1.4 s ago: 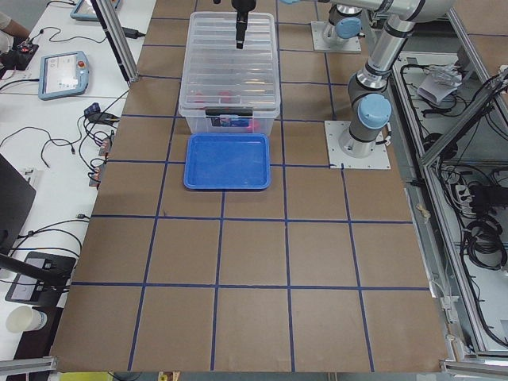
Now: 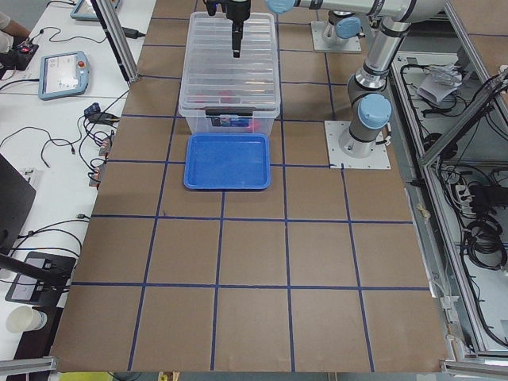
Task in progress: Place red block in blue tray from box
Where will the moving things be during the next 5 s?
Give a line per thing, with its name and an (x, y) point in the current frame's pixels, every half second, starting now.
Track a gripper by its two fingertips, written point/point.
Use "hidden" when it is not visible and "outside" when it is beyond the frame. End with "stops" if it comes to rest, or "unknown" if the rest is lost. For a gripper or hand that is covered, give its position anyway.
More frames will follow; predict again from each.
clear plastic box lid: (231, 60) (231, 53) (232, 45) (232, 39) (232, 33) (233, 29) stops
red block: hidden hidden hidden hidden hidden hidden hidden hidden hidden (225, 107) (226, 92)
robot's left gripper: (237, 58)/(238, 43) (235, 61)/(236, 46) (235, 59)/(235, 43) (235, 62)/(235, 46) (228, 77)/(226, 61) (223, 90)/(220, 75) (225, 105)/(222, 90) (230, 118)/(226, 103) (230, 120)/(227, 109) (226, 114)/(225, 108) (227, 99)/(226, 93)
robot's right gripper: (230, 21)/(233, 10) (228, 16)/(232, 5) (229, 9)/outside (230, 2)/outside outside outside outside outside outside outside outside

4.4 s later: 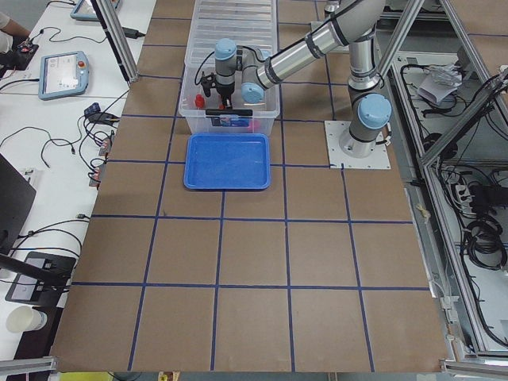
red block: (225, 109) (226, 94) (225, 96) (224, 109) (225, 134) (226, 153) (228, 163) stops
robot's left gripper: (227, 115)/(225, 109) (227, 101)/(226, 96) (226, 84)/(225, 78) (220, 108)/(221, 101) (221, 141)/(222, 134) (226, 163)/(227, 155) (225, 168)/(227, 155) (224, 149)/(226, 129) (228, 97)/(229, 79) (234, 73)/(236, 58) (238, 62)/(239, 47)

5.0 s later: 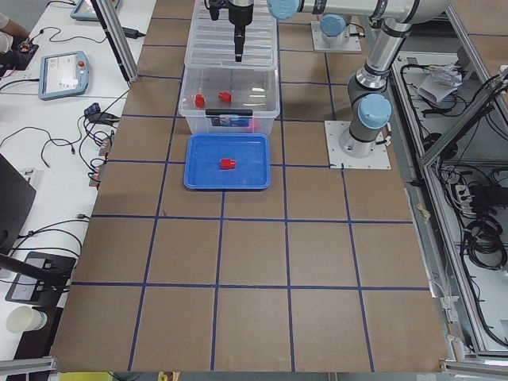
clear plastic box lid: (233, 29) (232, 30) (232, 32) (232, 41) (232, 49) (231, 53) (231, 58) stops
robot's right gripper: outside outside outside (238, 1)/outside (237, 10)/outside (236, 15)/(240, 4) (236, 14)/(239, 4) (227, 2)/outside outside outside outside

